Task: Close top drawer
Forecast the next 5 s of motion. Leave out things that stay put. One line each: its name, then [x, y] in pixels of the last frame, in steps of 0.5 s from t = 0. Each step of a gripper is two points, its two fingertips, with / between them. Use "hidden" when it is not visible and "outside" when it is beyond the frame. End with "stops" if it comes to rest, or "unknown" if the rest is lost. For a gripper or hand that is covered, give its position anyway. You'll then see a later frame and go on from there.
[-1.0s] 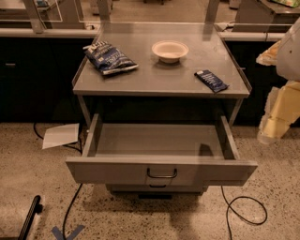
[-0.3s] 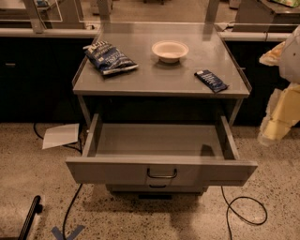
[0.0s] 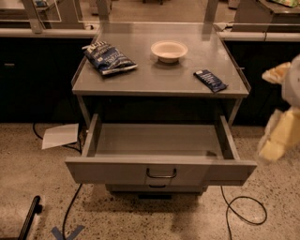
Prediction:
grey drawer with metal handle: [161, 153] [161, 153] [161, 153] [161, 153] [161, 153] [161, 153] [161, 151] [161, 148] [162, 143] [162, 137] [161, 131]
robot gripper: [263, 76]/[264, 159] [249, 112]/[237, 174] [238, 128]/[226, 162] [235, 141]/[231, 151] [235, 148]/[234, 154] [223, 160]/[222, 164] [216, 167]/[214, 170] [210, 170]/[209, 173] [204, 167]/[202, 171] [202, 163]/[201, 166] [200, 154]/[199, 157]

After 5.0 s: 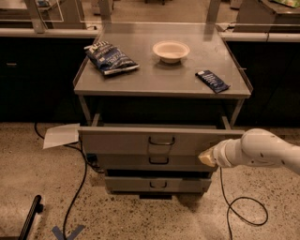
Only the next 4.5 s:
grey drawer with metal handle: [161, 131] [161, 127] [161, 125] [161, 123] [161, 120] stops
robot gripper: [200, 154]/[199, 157] [204, 146]/[202, 149] [205, 142]/[203, 144] [204, 139]/[203, 141] [204, 132]/[203, 135] [205, 133]/[204, 135] [216, 131]/[214, 134] [226, 140]/[225, 142] [227, 142]/[225, 145] [231, 139]/[221, 148]

